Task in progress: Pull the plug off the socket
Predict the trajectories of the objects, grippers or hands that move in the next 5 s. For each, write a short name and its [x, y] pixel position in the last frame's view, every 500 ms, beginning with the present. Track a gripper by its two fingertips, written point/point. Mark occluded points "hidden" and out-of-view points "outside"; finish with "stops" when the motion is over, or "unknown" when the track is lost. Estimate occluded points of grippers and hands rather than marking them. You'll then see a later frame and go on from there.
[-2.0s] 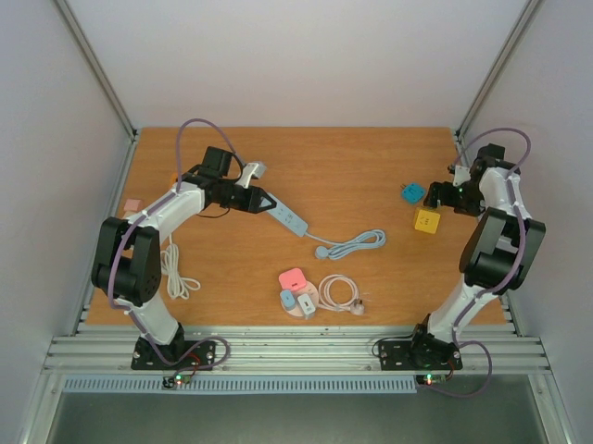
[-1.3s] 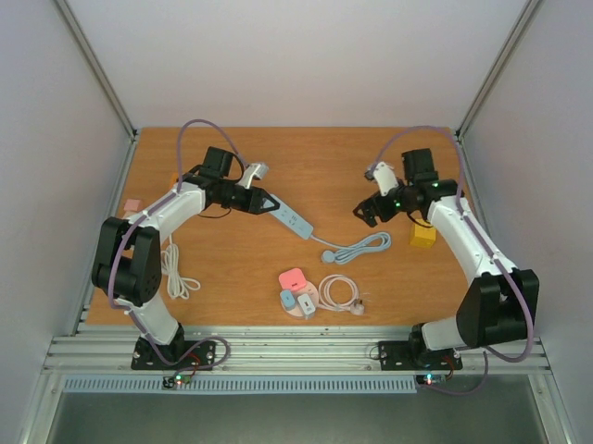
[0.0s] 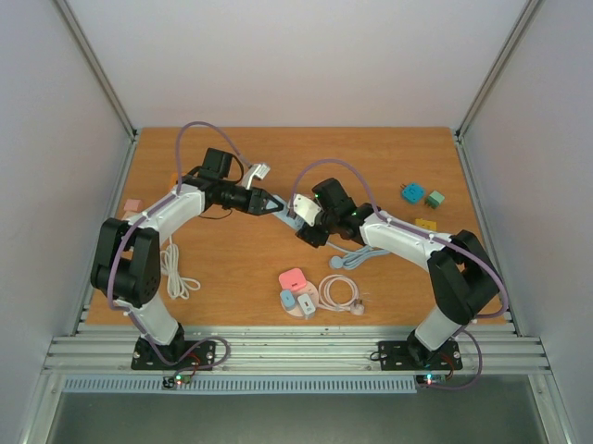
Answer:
light blue power strip: [293, 216] [293, 212] [328, 192] [362, 172] [387, 171] stops
robot's left gripper: [280, 205]/[284, 207] [277, 201]/[286, 205] [270, 196]/[284, 201] [269, 195]/[283, 201] [269, 195]/[283, 201] [269, 195]/[283, 201] [260, 191]/[277, 198] [244, 185]/[262, 192] stops
robot's right gripper: [300, 236]/[303, 211] [301, 226]/[304, 212] [326, 196]/[335, 184] [362, 188]/[372, 180] [378, 185]/[394, 176] [374, 193]/[393, 180] [342, 225]/[350, 200] [324, 296]/[305, 266] [320, 311]/[297, 289] [313, 311]/[295, 294] [311, 308]/[297, 295]

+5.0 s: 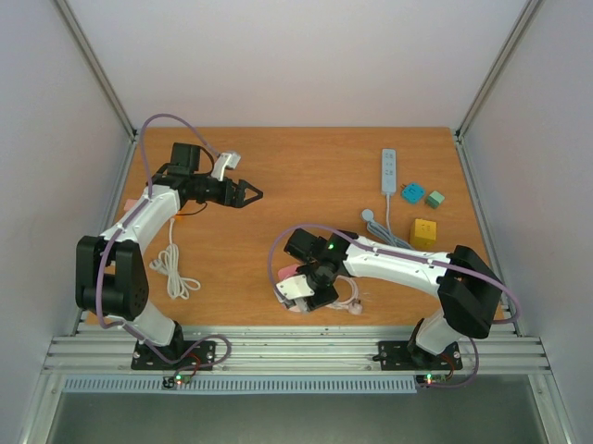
round pink socket with plugs: [297, 290] [293, 264] [292, 261] [294, 276] [295, 280] [296, 279] [295, 274] [289, 264] [284, 262] [282, 260] [278, 256]
robot's left gripper: [245, 188]/[262, 194] [251, 194]/[265, 198] [254, 199]/[267, 200] [255, 200]/[267, 201] [255, 200]/[267, 201] [254, 200]/[267, 201] [254, 200]/[267, 201] [254, 198]/[267, 199] [253, 197]/[266, 198] stops
robot's right gripper: [311, 307]/[297, 294] [303, 279]/[290, 265] [305, 276]/[291, 264] [313, 295]/[297, 284] [316, 293]/[294, 274] [338, 293]/[319, 270] [336, 274]/[322, 249] [307, 236]/[296, 211] [309, 213]/[309, 183] [310, 251]/[313, 220] [309, 254]/[311, 224]

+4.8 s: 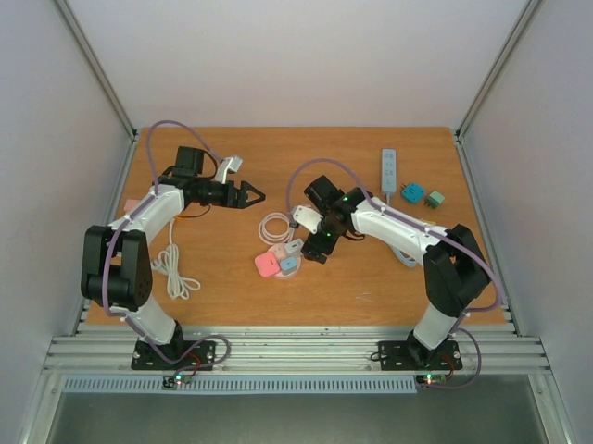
round pink socket with plugs: [282, 260] [271, 247] [267, 242] [267, 242] [267, 241] [271, 242] [279, 244] [285, 239] [286, 237] stops
robot's left gripper: [249, 194]/[264, 197] [249, 194]/[264, 197] [238, 187]/[256, 190] [231, 187]/[250, 188] [231, 187]/[250, 188] [231, 187]/[250, 188] [233, 181]/[250, 185] [249, 186]/[261, 194] [261, 196]/[270, 203] [272, 214]/[275, 218] [272, 219]/[275, 222]
robot's right gripper: [312, 260]/[313, 229] [298, 238]/[301, 209] [284, 226]/[289, 197] [271, 233]/[277, 203] [272, 230]/[276, 208] [270, 231]/[271, 215] [281, 234]/[278, 217] [288, 226]/[282, 208] stops

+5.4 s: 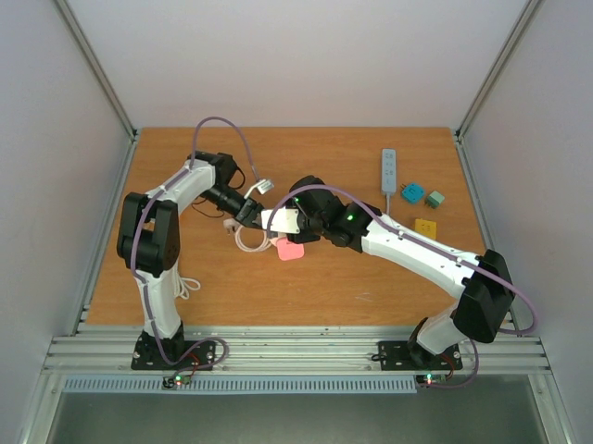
round pink socket with plugs: [286, 231] [286, 232] [286, 231] [287, 233] [287, 236] [284, 224] [281, 211] [280, 208] [277, 207] [280, 208] [282, 207]
robot's left gripper: [274, 225]/[277, 228] [274, 224]/[278, 226] [275, 224]/[278, 226] [274, 227]/[277, 229] [272, 231]/[276, 233] [268, 219]/[273, 223] [263, 205]/[271, 211] [261, 203]/[270, 209] [260, 202]/[269, 207] [252, 186]/[269, 201] [260, 188]/[273, 204]
robot's right gripper: [289, 223]/[282, 205] [288, 222]/[281, 205] [288, 223]/[281, 205] [286, 222]/[278, 198] [282, 219]/[274, 193] [294, 221]/[291, 191] [279, 210]/[287, 185] [272, 202]/[280, 184] [274, 198]/[278, 190] [276, 202]/[280, 193] [278, 198]/[281, 188]

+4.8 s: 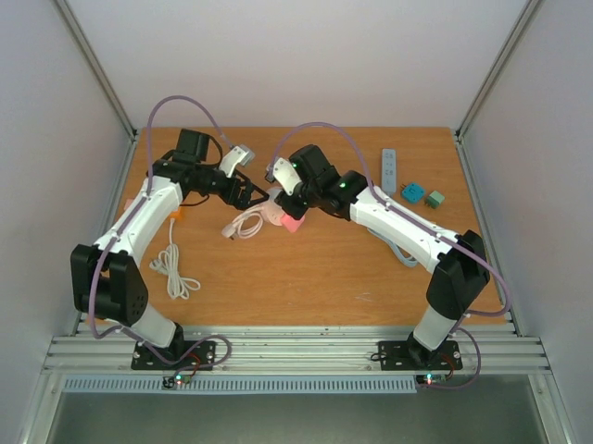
round pink socket with plugs: [282, 208] [283, 205] [285, 206] [288, 205] [293, 201] [296, 199] [299, 199] [300, 199] [299, 199] [295, 193] [296, 188]
robot's left gripper: [252, 179]/[268, 196] [270, 197]/[277, 214] [272, 209]/[276, 221] [275, 210]/[281, 218] [275, 203]/[285, 210] [278, 202]/[289, 206] [282, 204]/[293, 206] [284, 203]/[295, 204] [283, 199]/[297, 205] [273, 183]/[291, 198] [289, 189]/[299, 204]
robot's right gripper: [277, 201]/[280, 191] [279, 199]/[282, 189] [281, 200]/[285, 190] [285, 196]/[288, 186] [287, 191]/[290, 181] [290, 190]/[295, 180] [291, 190]/[296, 180] [292, 189]/[297, 180] [292, 189]/[297, 180] [291, 187]/[294, 176] [294, 182]/[297, 171]

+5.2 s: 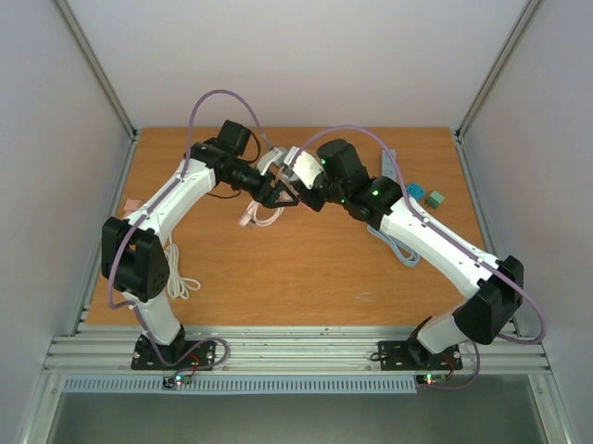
round pink socket with plugs: [296, 185] [298, 181] [302, 174] [305, 169] [310, 162] [310, 162] [310, 164] [306, 170] [297, 191] [292, 204] [289, 204]
robot's left gripper: [290, 190]/[299, 203] [290, 190]/[301, 199] [288, 189]/[302, 198] [284, 180]/[299, 194] [273, 163]/[293, 181] [286, 166]/[305, 181] [295, 168]/[309, 177] [305, 174]/[310, 177] [283, 196]/[287, 197] [280, 208]/[284, 209] [281, 207]/[285, 208]
robot's right gripper: [295, 181]/[298, 170] [295, 179]/[297, 168] [302, 170]/[304, 159] [304, 167]/[307, 156] [308, 164]/[311, 153] [309, 167]/[312, 156] [309, 170]/[313, 159] [308, 171]/[312, 161] [297, 184]/[304, 162] [289, 198]/[294, 179] [283, 208]/[286, 193]

